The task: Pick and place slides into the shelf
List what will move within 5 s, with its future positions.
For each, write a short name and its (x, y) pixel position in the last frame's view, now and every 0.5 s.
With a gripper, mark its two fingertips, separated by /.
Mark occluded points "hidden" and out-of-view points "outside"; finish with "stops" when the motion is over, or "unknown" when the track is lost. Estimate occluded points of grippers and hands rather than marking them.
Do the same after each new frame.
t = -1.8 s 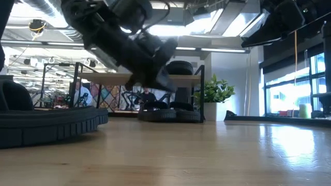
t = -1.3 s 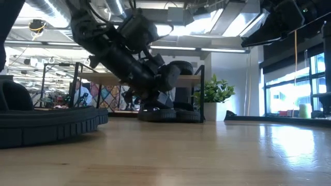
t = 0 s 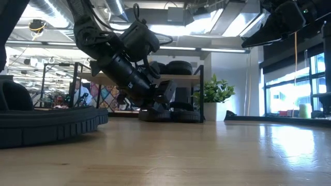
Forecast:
black slide sandal: (44, 108) (44, 108) (44, 108) (44, 108) (44, 108) (44, 108) (44, 108) (45, 108) (46, 108) (47, 108) (62, 109)
robot's left gripper: (162, 110)/(162, 110) (170, 105)/(170, 105) (180, 30)/(180, 30) outside outside outside outside outside/(6, 31) outside outside outside/(22, 95)
robot's right gripper: (243, 44)/(241, 46) (243, 44)/(241, 46) (240, 40)/(239, 42) (231, 27)/(231, 31) (212, 32)/(213, 37) (208, 25)/(208, 30) stops

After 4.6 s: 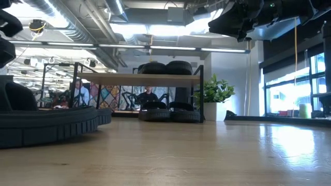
black slide sandal: (47, 108) (66, 109) (77, 110) (82, 111) stops
robot's left gripper: outside (10, 110)/(31, 95) (48, 100)/(65, 84) (50, 104)/(66, 88) (49, 104)/(66, 89) (49, 104)/(66, 89) (49, 104)/(66, 89) (50, 104)/(65, 89) (50, 104)/(65, 89) (47, 105)/(63, 90) (47, 105)/(63, 90)
robot's right gripper: (208, 25)/(208, 29) (208, 25)/(208, 30) (208, 25)/(208, 30) (203, 13)/(201, 17) (181, 29)/(179, 30) (152, 21)/(150, 21) (116, 47)/(116, 46) (116, 82)/(113, 77) (150, 110)/(140, 99) (148, 124)/(138, 111) (138, 135)/(131, 122)

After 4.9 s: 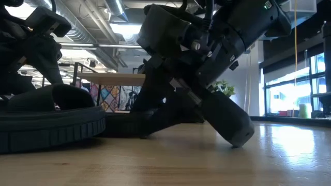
black slide sandal: (80, 111) (78, 111) (77, 111) (77, 111) (79, 110) (91, 108) (107, 85) (119, 79) (128, 93) (129, 100) (128, 106)
robot's left gripper: (47, 105)/(63, 90) (45, 105)/(60, 90) (34, 108)/(49, 92) (34, 108)/(49, 92) (33, 103)/(53, 80) (4, 78)/(23, 53) (27, 47)/(35, 15) (29, 5)/outside (30, 4)/outside (30, 4)/outside (28, 3)/outside
robot's right gripper: (139, 136)/(131, 122) (132, 129)/(130, 126) (133, 129)/(131, 126) (133, 128)/(131, 126) (132, 128)/(131, 126) (133, 128)/(132, 125) (115, 69)/(115, 68) (126, 66)/(127, 66) (123, 91)/(124, 91) (123, 97)/(124, 96) (121, 104)/(124, 104)

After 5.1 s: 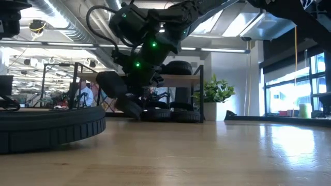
robot's left gripper: (28, 3)/outside (27, 3)/outside (51, 17)/outside (84, 49)/(89, 24) (129, 69)/(137, 48) (130, 106)/(142, 91) (137, 111)/(149, 98) (135, 112)/(148, 101) (130, 116)/(143, 106) (129, 116)/(142, 107) (133, 117)/(145, 104)
robot's right gripper: (119, 103)/(124, 102) (115, 102)/(123, 101) (113, 53)/(118, 56) (169, 28)/(170, 34) (224, 28)/(220, 34) (243, 37)/(238, 42) (243, 41)/(238, 46) (244, 45)/(240, 49) stops

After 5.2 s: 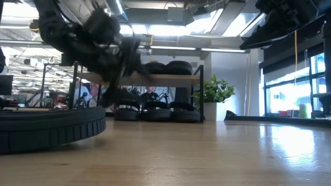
black slide sandal: (48, 129) (48, 129) (48, 129) (48, 129) (48, 129) (44, 125) (34, 116) (32, 113) (35, 113) stops
robot's left gripper: (145, 102)/(154, 84) (146, 5)/outside outside outside outside outside outside outside (34, 40)/(35, 30) (40, 39)/(23, 29) (41, 81)/(24, 89)
robot's right gripper: (244, 44)/(240, 48) (231, 14)/(227, 19) (205, 6)/(202, 13) (189, 14)/(188, 21) (186, 23)/(185, 29) (186, 24)/(185, 30) (186, 26)/(185, 31) (186, 27)/(185, 32) stops

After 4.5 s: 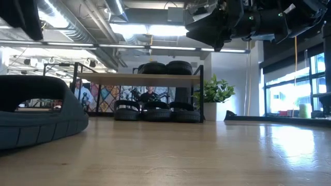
black slide sandal: (35, 113) (35, 113) (35, 113) (35, 111) (32, 97) (33, 75) (43, 63) (54, 50) (65, 79) (80, 96) (84, 104)
robot's left gripper: (40, 39)/(23, 29) (41, 81)/(24, 89) (58, 93)/(48, 105) (65, 96)/(63, 107) (61, 100)/(59, 105) (34, 80)/(34, 81) (73, 28)/(73, 28) (84, 49)/(84, 49) (88, 83)/(88, 83) (98, 93)/(98, 93) (101, 101)/(101, 102)
robot's right gripper: (185, 28)/(185, 34) (185, 28)/(185, 34) (186, 34)/(186, 39) (186, 34)/(186, 39) (186, 34)/(186, 40) (186, 33)/(186, 38) (186, 30)/(186, 37) outside/(192, 2) outside stops

